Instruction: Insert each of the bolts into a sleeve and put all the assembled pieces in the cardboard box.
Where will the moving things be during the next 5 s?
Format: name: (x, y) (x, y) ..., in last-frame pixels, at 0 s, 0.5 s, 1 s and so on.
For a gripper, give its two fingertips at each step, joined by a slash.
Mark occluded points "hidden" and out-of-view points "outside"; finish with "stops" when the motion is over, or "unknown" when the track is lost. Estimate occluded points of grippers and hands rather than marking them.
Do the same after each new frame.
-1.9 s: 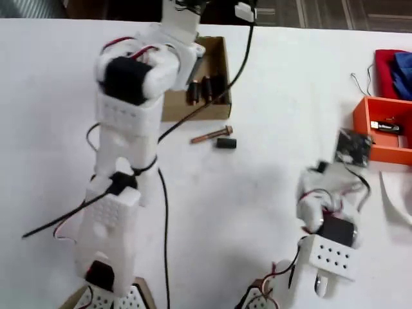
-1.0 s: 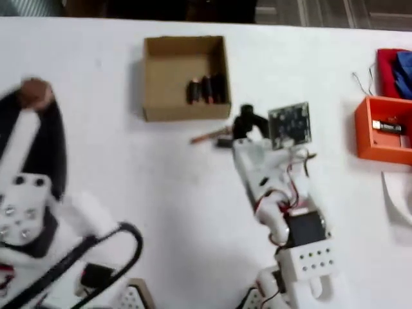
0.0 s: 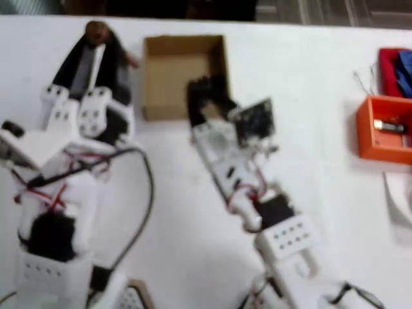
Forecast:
copper bolt: (111, 43) (154, 40) (184, 52) (185, 57) (186, 67) (187, 76) (185, 84) (185, 87) (187, 87) (191, 87) (193, 91)
black sleeve: (195, 90) (189, 91) (189, 92) (190, 92) (190, 92) (190, 92) (188, 93) (187, 94) (189, 94) (192, 93) (193, 95)
left gripper: (89, 34)/(107, 37) (136, 28)/(153, 32) (173, 42)/(189, 48) (175, 48)/(190, 54) (178, 61)/(192, 66) (179, 72)/(194, 77) (178, 82)/(192, 86) (177, 85)/(191, 90) (177, 86)/(192, 93) (176, 87)/(195, 99) (178, 95)/(196, 107)
right gripper: (190, 96)/(203, 91) (182, 97)/(196, 91) (183, 97)/(197, 91) (184, 97)/(198, 91) (185, 97)/(199, 91) (184, 97)/(199, 91) (182, 99)/(196, 94) (182, 99)/(196, 95) (182, 99)/(197, 95) (184, 98)/(199, 93) (186, 97)/(201, 93)

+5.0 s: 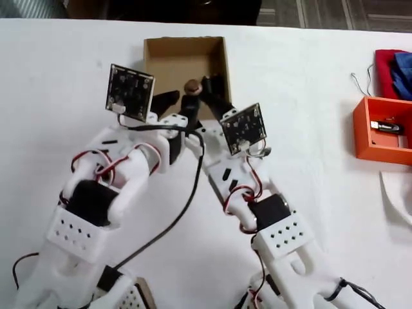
copper bolt: (193, 91) (194, 90) (194, 91) (205, 61) (200, 46) (186, 57) (182, 75) (179, 83) (175, 87) (175, 88) (181, 88)
black sleeve: (193, 95) (194, 95) (194, 95) (205, 64) (201, 47) hidden hidden hidden hidden hidden hidden
left gripper: (178, 95)/(196, 107) (173, 107)/(191, 118) (41, 142)/(62, 136) (57, 170)/(72, 167) (70, 184)/(83, 183) (78, 186)/(91, 186) stops
right gripper: (186, 97)/(201, 93) (187, 96)/(202, 91) (187, 96)/(202, 91) (199, 66)/(213, 63) (195, 53)/(208, 50) (183, 63)/(195, 61) (178, 79)/(190, 77) (175, 86)/(187, 84) (171, 90)/(182, 88) (171, 91)/(183, 89) (176, 90)/(188, 88)

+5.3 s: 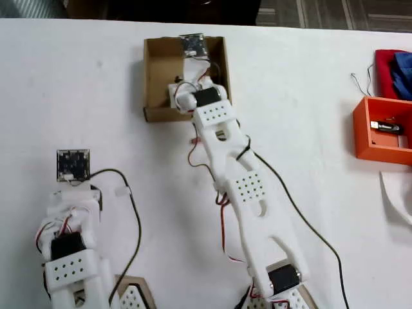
right gripper: (176, 91)/(189, 89) (184, 88)/(199, 85) (194, 78)/(211, 76) (206, 70)/(223, 68) (214, 88)/(228, 83) (219, 123)/(224, 111) (223, 150)/(221, 133) (223, 148)/(221, 134) (224, 146)/(222, 132) stops

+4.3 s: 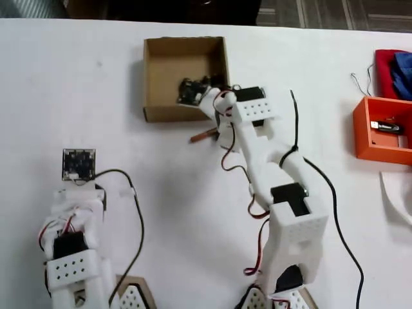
black sleeve: hidden hidden (222, 148) (218, 157) hidden hidden (220, 158) hidden hidden (387, 78) (386, 74)
left gripper: (84, 186)/(97, 187) (84, 186)/(97, 187) (84, 186)/(97, 187) (84, 186)/(97, 187) (84, 186)/(97, 187) (84, 186)/(97, 187) (84, 186)/(97, 187) (96, 180)/(109, 183) (151, 152)/(162, 165) (205, 125)/(216, 147) (206, 125)/(216, 144)
right gripper: (225, 143)/(223, 129) (224, 144)/(222, 131) (223, 145)/(222, 134) (218, 149)/(219, 134) (210, 160)/(213, 144) (216, 162)/(219, 153) (223, 162)/(227, 153) (256, 153)/(261, 146) (317, 115)/(326, 116) (377, 77)/(391, 86) (376, 74)/(391, 82)

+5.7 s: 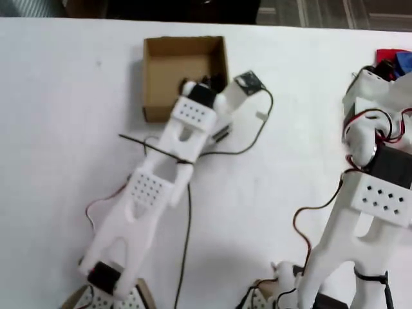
copper bolt: hidden hidden hidden hidden hidden hidden hidden hidden (180, 171) hidden (136, 94)
black sleeve: (384, 70) (384, 69) (385, 69) (385, 69) (387, 70) (391, 70) (396, 70) (397, 69) (395, 68) (366, 71) (295, 78)
left gripper: (207, 124)/(216, 140) (212, 125)/(220, 141) (216, 126)/(223, 142) (216, 128)/(220, 136) (229, 138)/(232, 144) (214, 149)/(218, 154) (192, 159)/(197, 165) (183, 162)/(189, 167) (182, 147)/(188, 152) (163, 115)/(171, 119) (130, 93)/(142, 96)
right gripper: (375, 69)/(389, 77) (375, 68)/(390, 76) (375, 68)/(390, 76) (375, 68)/(390, 76) (377, 69)/(392, 77) (381, 69)/(396, 77) (387, 68)/(402, 77) (387, 68)/(402, 76) (385, 67)/(400, 76) (356, 71)/(372, 78) (286, 80)/(303, 83)

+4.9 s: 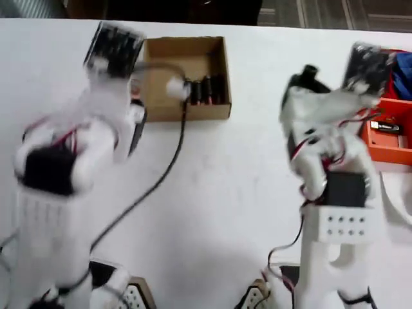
copper bolt: (135, 93) (138, 98) (158, 86) (177, 74) (196, 62) (207, 56) (219, 52) (222, 58) (229, 73) (230, 83) (230, 93)
black sleeve: (308, 76) (245, 87) (239, 88) (232, 88) (226, 89) (226, 89) (226, 89) (226, 89) (228, 90) (228, 93) (228, 96)
left gripper: (129, 92)/(142, 95) (131, 95)/(144, 99) (147, 79)/(162, 84) (163, 63)/(180, 68) (180, 47)/(198, 53) (191, 42)/(209, 49) (203, 40)/(221, 46) (208, 48)/(225, 54) (220, 69)/(238, 77) (219, 81)/(247, 93) (218, 93)/(255, 110)
right gripper: (298, 78)/(315, 82) (236, 89)/(253, 89) (230, 90)/(248, 88) (224, 91)/(242, 87) (218, 92)/(237, 86) (218, 92)/(237, 86) (217, 92)/(237, 86) (217, 93)/(236, 87) (219, 93)/(239, 87) stops

